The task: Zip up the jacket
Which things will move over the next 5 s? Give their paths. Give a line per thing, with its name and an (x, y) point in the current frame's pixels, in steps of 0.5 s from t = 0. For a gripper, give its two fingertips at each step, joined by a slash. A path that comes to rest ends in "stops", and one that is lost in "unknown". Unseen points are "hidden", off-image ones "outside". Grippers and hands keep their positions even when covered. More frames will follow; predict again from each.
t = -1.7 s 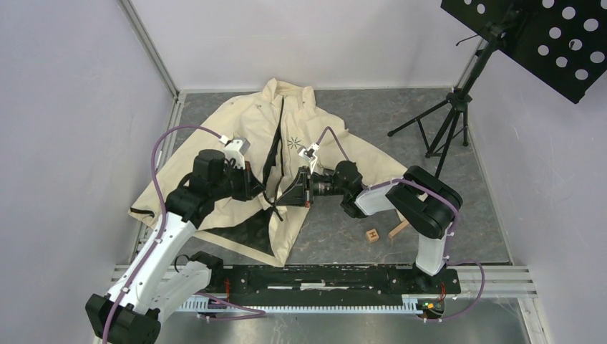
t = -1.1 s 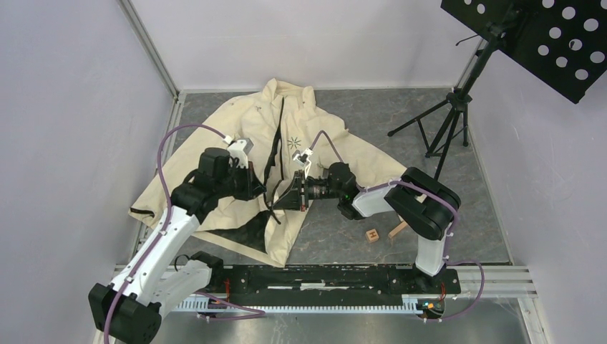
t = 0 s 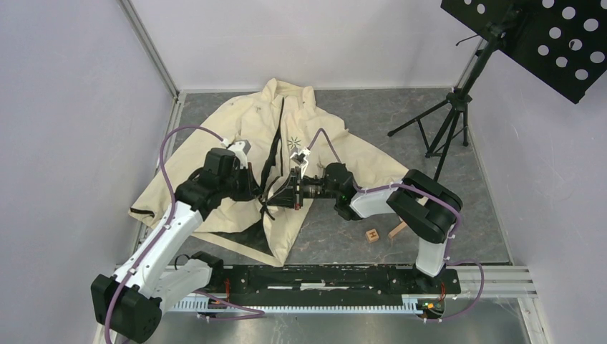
robot's left gripper: (261, 191)/(261, 191) (263, 191)/(263, 191) (265, 193)/(265, 193) (265, 194)/(265, 194) (249, 197)/(271, 190) (250, 212)/(261, 200) (250, 208)/(260, 194) (259, 203)/(265, 194) (261, 202)/(262, 200) stops

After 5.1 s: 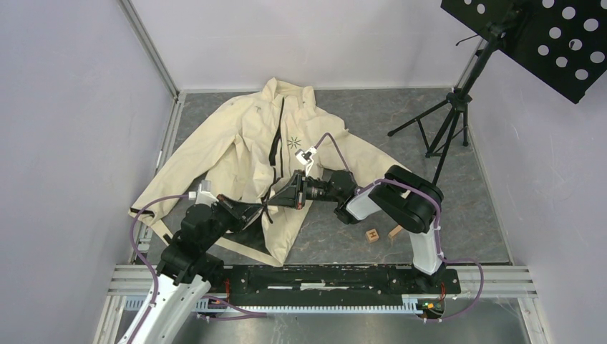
robot's left gripper: (261, 205)/(261, 205) (264, 210)/(264, 210) (267, 211)/(267, 211) (268, 210)/(268, 210) (267, 222)/(267, 222) (265, 228)/(265, 228) (266, 231)/(266, 231) stops
robot's right gripper: (268, 200)/(268, 200) (268, 203)/(268, 203) (269, 201)/(269, 201) (269, 197)/(269, 197) (278, 201)/(279, 201) (289, 218)/(295, 197) (290, 244)/(284, 226) (277, 246)/(273, 241) (274, 242)/(269, 239) (272, 241)/(267, 237) (268, 241)/(265, 239)

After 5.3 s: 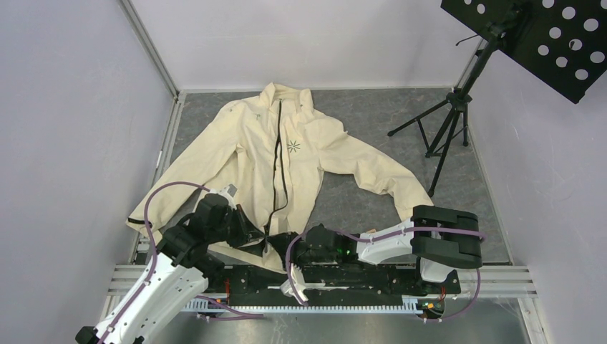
robot's left gripper: (264, 235)/(264, 235) (266, 233)/(266, 233) (265, 231)/(265, 231) (265, 230)/(265, 230) (255, 242)/(255, 242) (257, 242)/(257, 242) (258, 243)/(258, 243) (259, 244)/(259, 244) (259, 245)/(259, 245) (258, 240)/(258, 240) (253, 240)/(253, 240)
robot's right gripper: (266, 240)/(266, 240) (268, 236)/(268, 236) (270, 226)/(270, 226) (265, 204)/(265, 204) (274, 162)/(274, 162) (259, 204)/(266, 196) (260, 220)/(264, 213) (260, 221)/(262, 218) (262, 211)/(262, 211) (266, 184)/(266, 184) (261, 140)/(261, 140)

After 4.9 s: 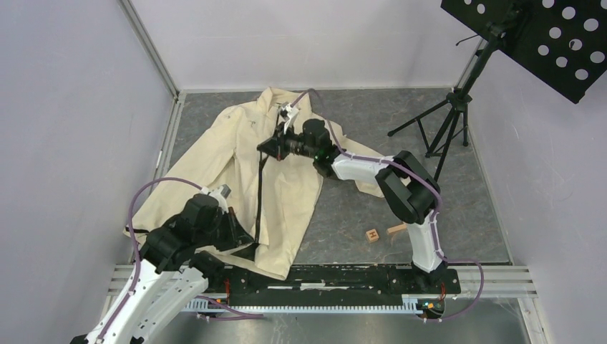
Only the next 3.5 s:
cream jacket with black zipper: (268, 181) (268, 179) (270, 178) (274, 176) (281, 172) stops
robot's left gripper: (253, 240)/(253, 240) (251, 243)/(251, 243) (245, 249)/(245, 249) (244, 253)/(244, 253) (243, 239)/(243, 239) (207, 230)/(232, 218) (191, 176)/(214, 172) (152, 154)/(170, 161)
robot's right gripper: (260, 146)/(260, 146) (265, 99)/(265, 99) (287, 75)/(287, 75) (312, 57)/(312, 57) (319, 55)/(326, 53) (325, 91)/(348, 86) (341, 132)/(368, 115) (461, 144)/(501, 120)

